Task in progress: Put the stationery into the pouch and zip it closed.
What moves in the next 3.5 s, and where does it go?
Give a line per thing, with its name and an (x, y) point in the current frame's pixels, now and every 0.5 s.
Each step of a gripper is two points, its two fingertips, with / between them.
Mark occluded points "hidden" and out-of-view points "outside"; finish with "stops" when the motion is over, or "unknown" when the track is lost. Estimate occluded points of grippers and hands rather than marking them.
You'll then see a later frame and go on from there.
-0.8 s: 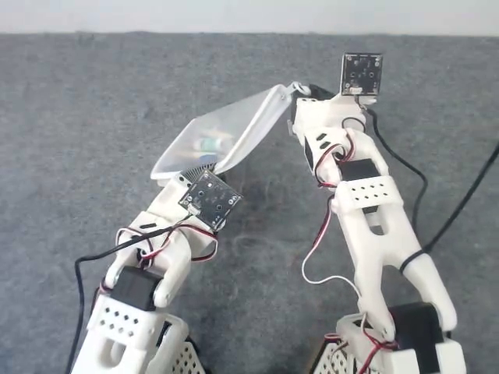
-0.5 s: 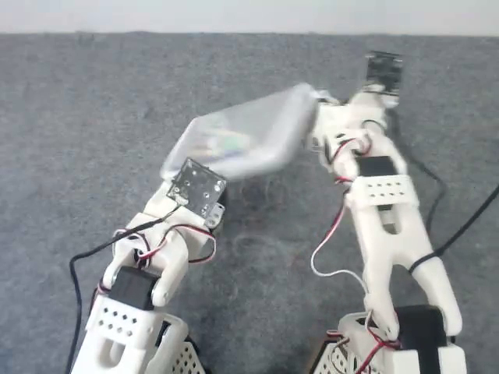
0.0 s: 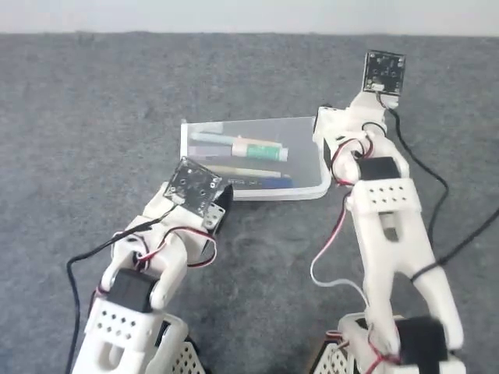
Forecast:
left gripper: (205, 176)/(231, 185) (197, 173)/(224, 181) (189, 172)/(194, 174) (184, 173)/(189, 175) (182, 181)/(187, 182) (178, 193)/(183, 195) (174, 209)/(179, 211) (172, 219)/(176, 221)
right gripper: (324, 107)/(340, 109) (337, 118)/(356, 120) (334, 156)/(339, 156) (337, 183)/(341, 182) (332, 215)/(337, 214) (330, 237)/(335, 235) (330, 251)/(336, 249) (331, 259)/(336, 258)

